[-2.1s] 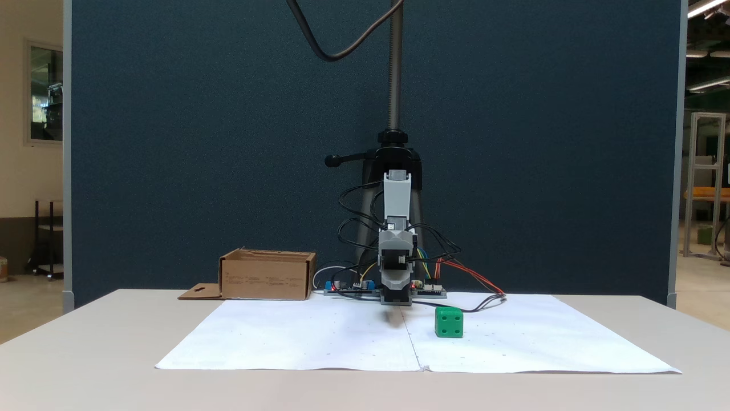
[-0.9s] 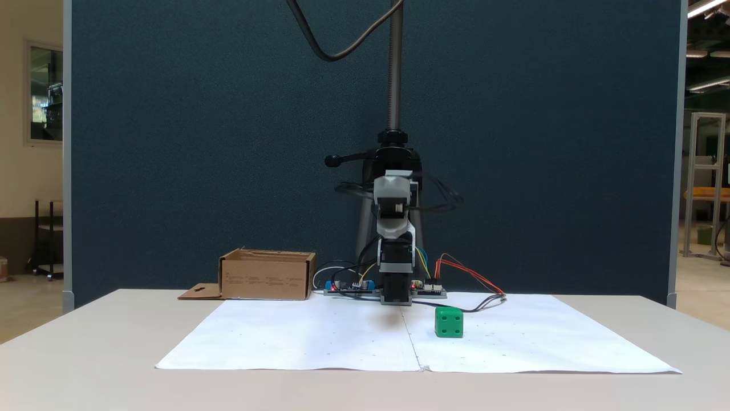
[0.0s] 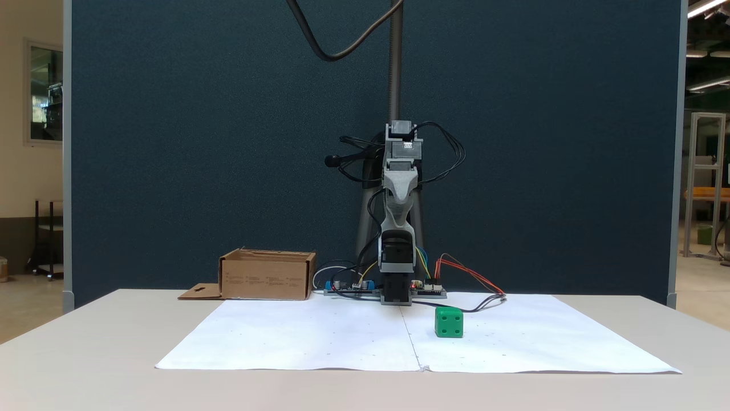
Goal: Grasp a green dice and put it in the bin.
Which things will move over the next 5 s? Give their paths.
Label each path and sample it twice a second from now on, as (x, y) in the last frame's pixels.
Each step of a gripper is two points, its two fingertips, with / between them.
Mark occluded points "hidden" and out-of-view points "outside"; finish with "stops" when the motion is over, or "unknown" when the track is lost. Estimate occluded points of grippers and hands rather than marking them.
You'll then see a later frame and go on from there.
grey robot gripper: (400, 200)/(400, 205) (414, 215)/(413, 222) (427, 231)/(426, 238) (434, 248)/(432, 254) (439, 267)/(437, 270) (444, 281)/(440, 284) (447, 294)/(440, 297) (444, 312)/(439, 312) (447, 326)/(443, 324) (448, 339)/(444, 332) (452, 328)/(448, 322)

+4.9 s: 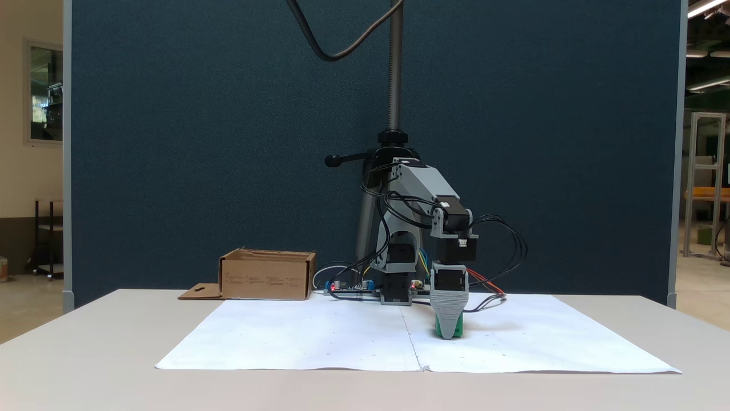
green dice: (449, 322) (467, 268) (424, 236) (328, 223) (283, 215) (279, 221) (284, 241) (275, 240) hidden hidden hidden
grey robot gripper: (448, 339)/(445, 332) (467, 285)/(461, 280) (417, 250)/(420, 248) (312, 233)/(333, 236) (263, 221)/(291, 228) (262, 227)/(289, 233) (270, 246)/(296, 250) (261, 244)/(289, 248) (243, 249)/(282, 258) (228, 203)/(263, 233) (331, 183)/(348, 224)

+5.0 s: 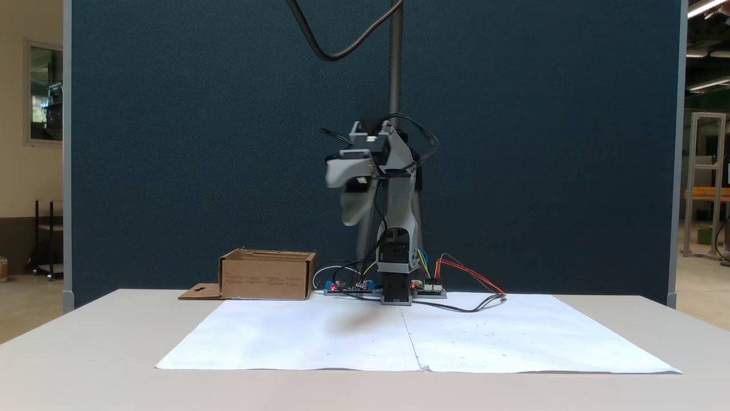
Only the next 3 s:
grey robot gripper: (331, 183)/(348, 224) (360, 204)/(370, 248) (389, 226)/(391, 272) (387, 263)/(389, 302) (391, 272)/(391, 302) (395, 282)/(395, 288) (397, 281)/(397, 288)

